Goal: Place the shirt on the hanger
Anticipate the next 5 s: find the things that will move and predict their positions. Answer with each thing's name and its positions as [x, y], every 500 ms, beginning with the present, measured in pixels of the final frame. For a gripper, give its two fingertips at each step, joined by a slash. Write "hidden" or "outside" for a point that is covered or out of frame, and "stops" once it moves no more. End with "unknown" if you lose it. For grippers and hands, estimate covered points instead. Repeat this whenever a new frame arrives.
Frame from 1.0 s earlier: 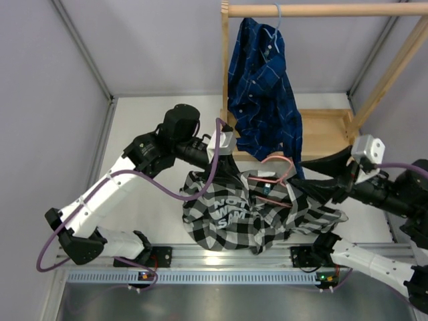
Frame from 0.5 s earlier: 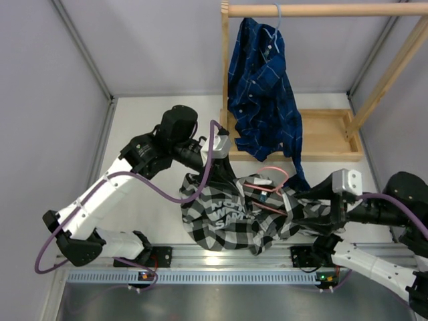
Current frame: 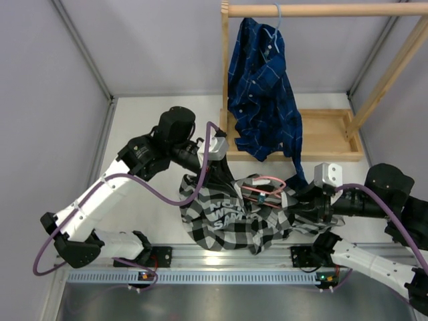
black and white checkered shirt: [249, 215] [249, 215] [251, 213] [269, 206] [323, 180] [370, 160] [359, 158] [343, 144] [340, 142] [331, 142] [332, 137]
pink hanger: [265, 195] [266, 194] [273, 188] [284, 186] hidden hidden [368, 114] [364, 106] [364, 96] [349, 84] [355, 73]
robot's left gripper: [239, 193]/[239, 193] [239, 192]/[239, 193] [243, 177]/[242, 185] [205, 146]/[218, 175] [161, 156]/[183, 175] [162, 165]/[183, 183] [164, 167]/[185, 185] [166, 166]/[188, 182] [162, 163]/[185, 177] [164, 163]/[187, 177] [166, 166]/[188, 180]
robot's right gripper: [283, 208]/[284, 200] [285, 208]/[286, 201] [289, 202]/[289, 201] [311, 198]/[311, 197] outside outside [426, 150]/[427, 149] [369, 127]/[370, 127] [375, 120]/[376, 120] [336, 112]/[337, 112] [354, 94]/[355, 94]

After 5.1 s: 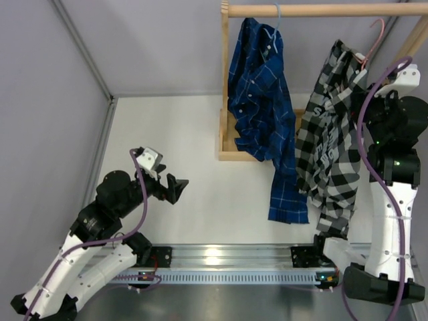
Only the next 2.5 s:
black and white checkered shirt: [332, 135] [331, 117] stops
pink hanger: [358, 70] [355, 50] [352, 49] stops
robot's left gripper: [166, 166]/[188, 180] [166, 167]/[187, 181] [163, 165]/[185, 178] [130, 161]/[155, 158] [118, 169]/[144, 164] [123, 170]/[148, 166]
robot's right gripper: [353, 92]/[354, 92] [354, 66]/[354, 66] [347, 70]/[352, 70] [351, 88]/[386, 92] [324, 167]/[357, 165] [328, 177]/[360, 174]

